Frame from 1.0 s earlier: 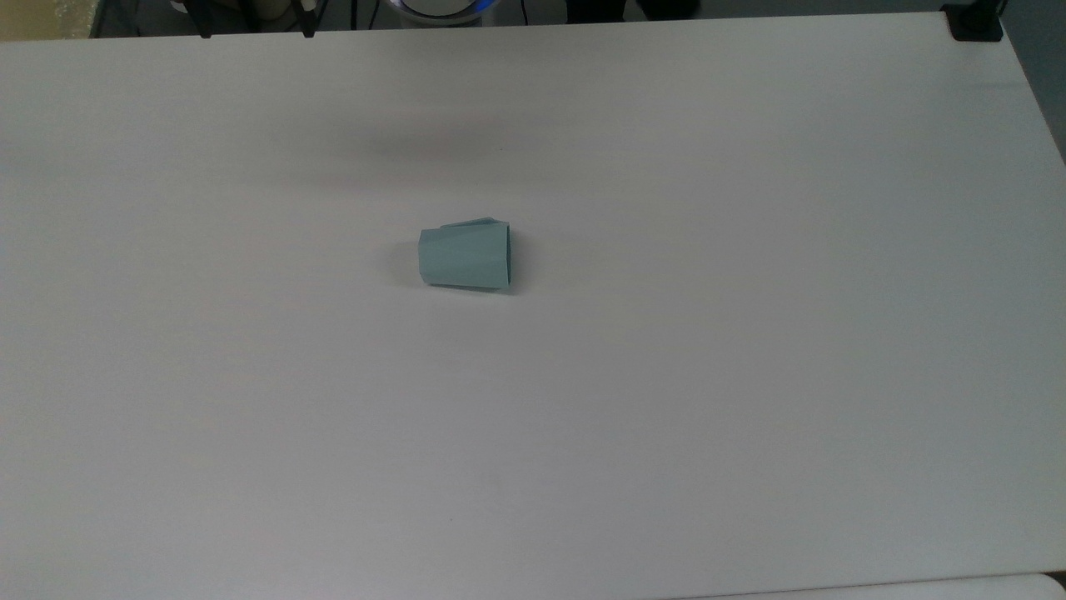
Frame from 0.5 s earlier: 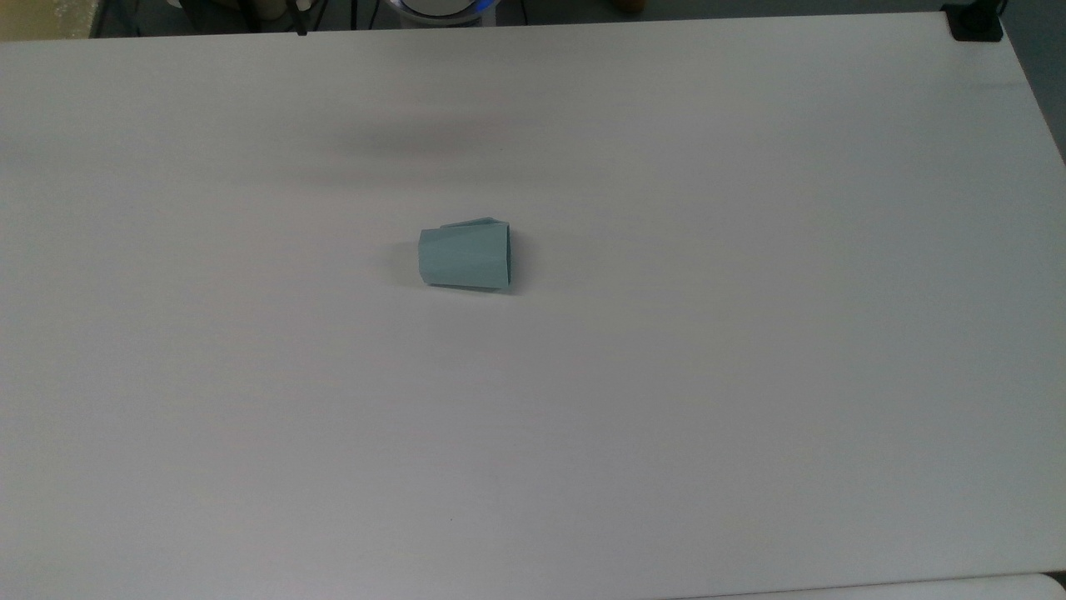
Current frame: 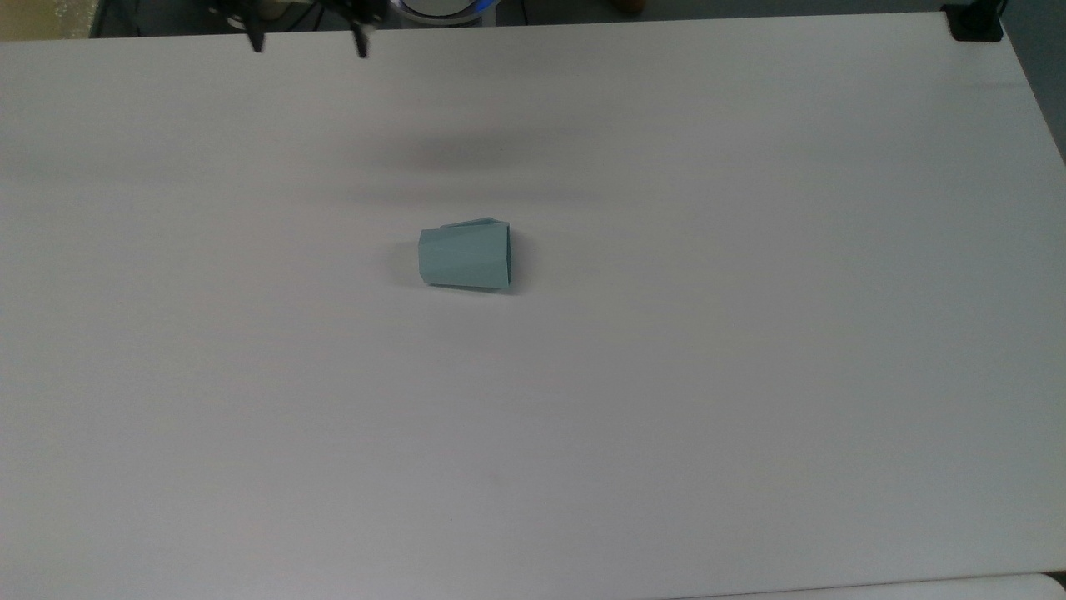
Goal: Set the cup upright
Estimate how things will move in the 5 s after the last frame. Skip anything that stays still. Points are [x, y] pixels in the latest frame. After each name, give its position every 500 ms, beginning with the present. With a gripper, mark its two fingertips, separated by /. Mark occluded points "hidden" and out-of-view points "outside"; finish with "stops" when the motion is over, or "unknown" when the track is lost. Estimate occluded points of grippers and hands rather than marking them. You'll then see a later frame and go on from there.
teal hexagonal cup: [466, 255] [466, 255] [466, 255] [466, 255] [466, 255] [466, 255] [466, 257] [470, 258] [494, 249] [514, 246] [505, 254]
black robot gripper: [258, 50]/[363, 57] [406, 122]/[495, 141] [475, 168]/[543, 193] [502, 205]/[558, 230] [488, 231]/[537, 254] [472, 242]/[510, 263] [460, 239]/[477, 250] [458, 243]/[475, 252] [468, 233]/[484, 243] [483, 236]/[498, 243] [467, 252]/[484, 254]

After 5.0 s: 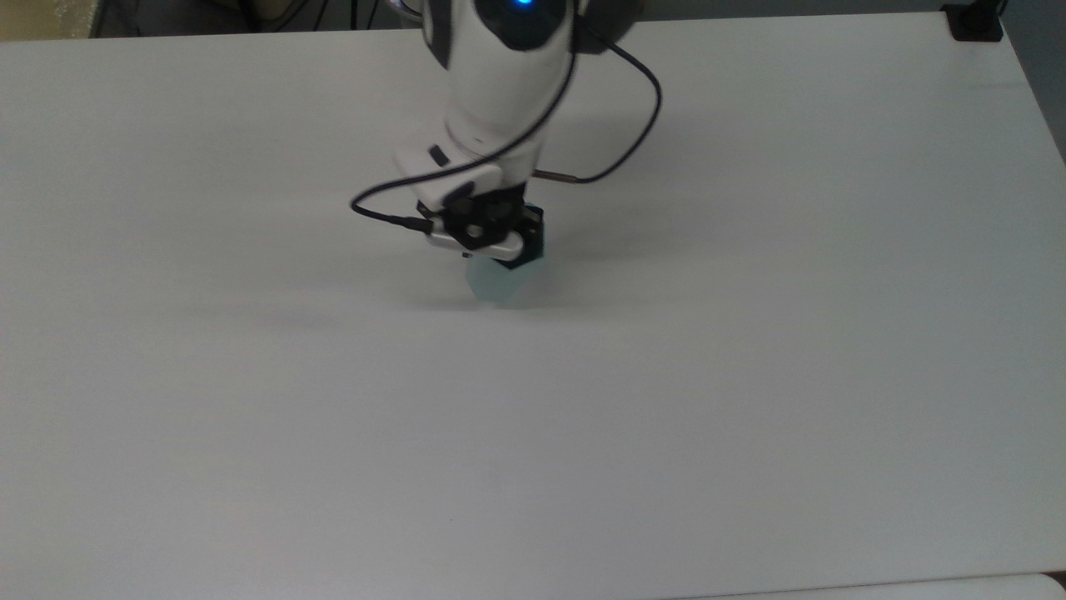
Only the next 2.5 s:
teal hexagonal cup: [503, 255] [478, 226] [479, 228] stops
black robot gripper: [465, 253]/[481, 255] [440, 224]/[457, 226] [443, 228]/[460, 229] [428, 229]/[473, 234] [406, 223]/[489, 232] [344, 155]/[438, 163]

